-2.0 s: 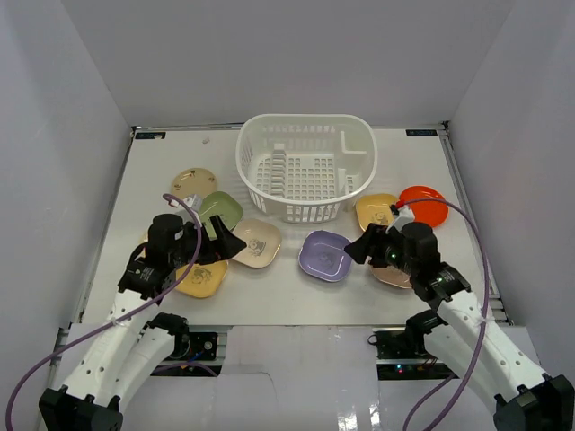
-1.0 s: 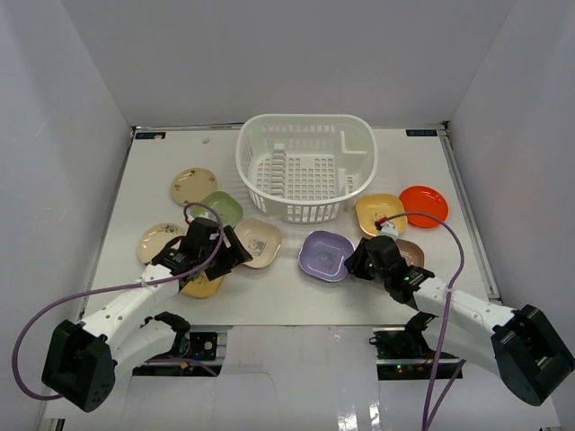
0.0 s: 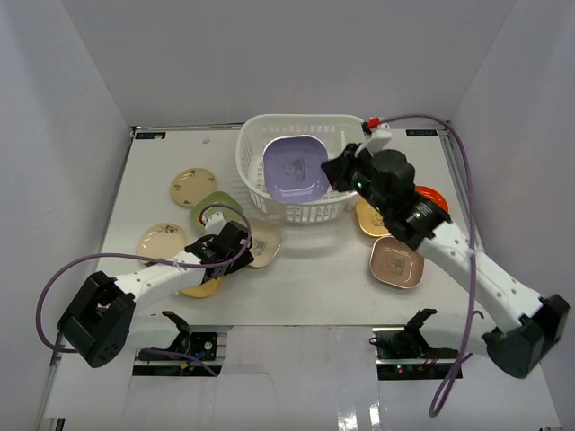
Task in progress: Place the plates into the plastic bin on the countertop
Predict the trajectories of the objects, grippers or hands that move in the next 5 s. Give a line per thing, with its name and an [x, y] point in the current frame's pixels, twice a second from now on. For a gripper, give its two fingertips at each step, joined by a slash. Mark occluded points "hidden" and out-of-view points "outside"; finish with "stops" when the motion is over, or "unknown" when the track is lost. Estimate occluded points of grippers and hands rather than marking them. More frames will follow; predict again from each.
purple square plate: [296, 169] [305, 174] [310, 177] [314, 180] [314, 180] hidden hidden hidden hidden hidden hidden
beige square plate: [255, 243] [267, 250] [268, 245] [290, 199] [321, 144] [315, 174] stops
yellow square plate: [198, 271] [198, 271] [198, 271] [198, 271] [198, 271] [198, 271] [198, 271] [198, 271] [197, 278] [196, 288] [208, 263]
brown square plate: [397, 262] [397, 262] [397, 262] [397, 262] [397, 262] [397, 262] [397, 262] [397, 262] [396, 262] [398, 261] [402, 251]
robot's left gripper: [237, 262]/[249, 256] [242, 255]/[242, 255] [245, 250]/[245, 250] [264, 190]/[264, 190] [297, 147]/[297, 147] [286, 172]/[307, 167] [254, 148]/[277, 144] [213, 269]/[234, 265] [208, 283]/[230, 277] [219, 283]/[219, 283] [224, 266]/[224, 266]
robot's right gripper: [324, 164]/[324, 164] [328, 167]/[328, 167] [321, 170]/[336, 168] [355, 143]/[360, 144] [372, 213]/[372, 213] [368, 217]/[371, 217] [360, 244]/[379, 246] [379, 264]/[385, 265] [383, 242]/[383, 242] [367, 252]/[390, 256] [378, 254]/[378, 255]

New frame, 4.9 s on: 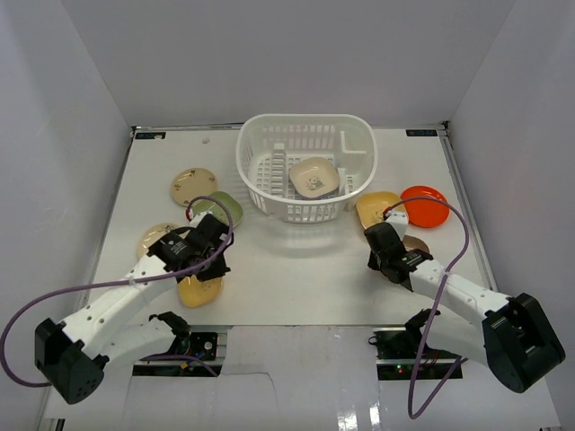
yellow square plate: [200, 283] [234, 195] [298, 169] [300, 175] [313, 178] [314, 176] [314, 176] hidden hidden hidden hidden
brown square plate: [403, 258] [396, 228] [396, 183] [385, 176] [366, 172] [336, 155] [320, 165] [314, 175] stops
green square plate: [217, 215] [217, 215] [217, 215] [217, 215] hidden [217, 215] [217, 215] [217, 215] [227, 215] [211, 196] [241, 144]
yellow square plate: [382, 213] [384, 208] [385, 207] [385, 207] [385, 207] [385, 207] [385, 207] [385, 207] [385, 207] [385, 207] [379, 200]
robot's left gripper: [222, 273]/[222, 273] [241, 222]/[241, 222] [317, 152]/[317, 152] [319, 166]/[319, 166] [316, 169]/[337, 164] [215, 141]/[234, 131] [191, 251]/[213, 237] [193, 242]/[210, 228] [208, 229]/[208, 229] [191, 218]/[191, 218] [230, 154]/[230, 154]
robot's right gripper: [376, 258]/[377, 258] [378, 241]/[378, 241] [379, 196]/[379, 196] [369, 190]/[369, 190] [353, 186]/[353, 186] [322, 167]/[322, 167] [296, 174]/[299, 173] [318, 168]/[324, 166] [377, 215]/[392, 217] [389, 223]/[404, 230] [400, 222]/[400, 222]

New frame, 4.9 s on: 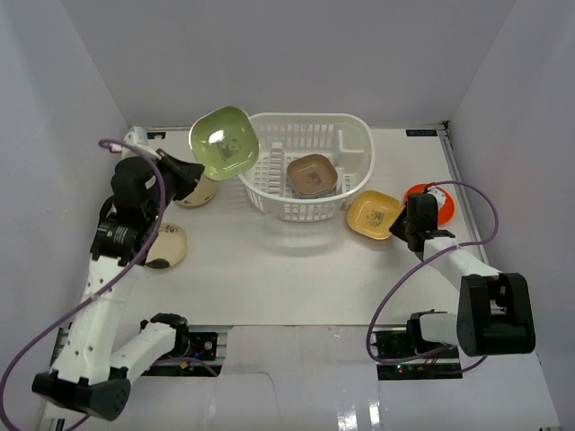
green square plate: [225, 143] [281, 148] [315, 160] [313, 173] [313, 173] hidden hidden hidden hidden hidden hidden
yellow square plate: [375, 215] [390, 166] [375, 139] [326, 150] [313, 166] [313, 172] stops
round tan patterned plate: [194, 187] [194, 187] [194, 187] [194, 187] [194, 187] [194, 187] [194, 187] [192, 179] [224, 152] [282, 134] [309, 150]
round orange plate: [429, 205] [429, 205] [429, 205] [429, 205] [429, 205] [429, 205] [429, 205] [429, 205] [426, 201] [436, 169] [398, 141]
robot's left gripper: [204, 166]/[204, 166] [284, 150]/[284, 150] [292, 174]/[292, 174] [263, 152]/[280, 145] [178, 196]/[190, 183] [175, 201]/[183, 189] [175, 204]/[180, 196] [180, 196]/[180, 196] [184, 154]/[184, 154] [261, 140]/[261, 140] [292, 164]/[292, 164]
robot's right gripper: [396, 225]/[396, 225] [424, 195]/[424, 195] [400, 147]/[400, 147] [353, 150]/[353, 150] [327, 164]/[338, 162] [349, 154]/[363, 152] [428, 221]/[437, 231] [441, 227]/[446, 244] [431, 218]/[431, 222] [443, 195]/[443, 195] [405, 140]/[405, 140]

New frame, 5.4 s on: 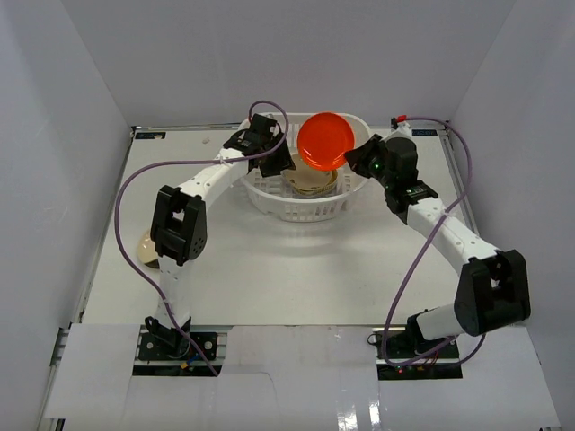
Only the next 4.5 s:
round orange plate: [325, 141] [314, 155] [318, 167] stops
round cream plate with dark patch: [163, 246] [163, 246] [163, 246] [163, 246] [163, 246] [171, 251] [234, 185] [304, 146] [320, 167] [319, 170]
robot's left gripper: [280, 173]/[295, 167] [248, 134]/[269, 127] [197, 176]/[222, 172] [172, 182]/[198, 181] [181, 202]/[206, 200] [181, 203]/[207, 202] [144, 185]/[172, 183] [172, 217]/[200, 210] [176, 220]/[204, 212] [190, 196]/[215, 192]
robot's right gripper: [348, 154]/[348, 154] [334, 164]/[334, 164] [310, 166]/[323, 168] [210, 247]/[224, 242] [185, 250]/[198, 249] [190, 248]/[190, 248] [223, 203]/[223, 203] [340, 153]/[340, 153] [325, 147]/[347, 154] [367, 158]/[393, 154]

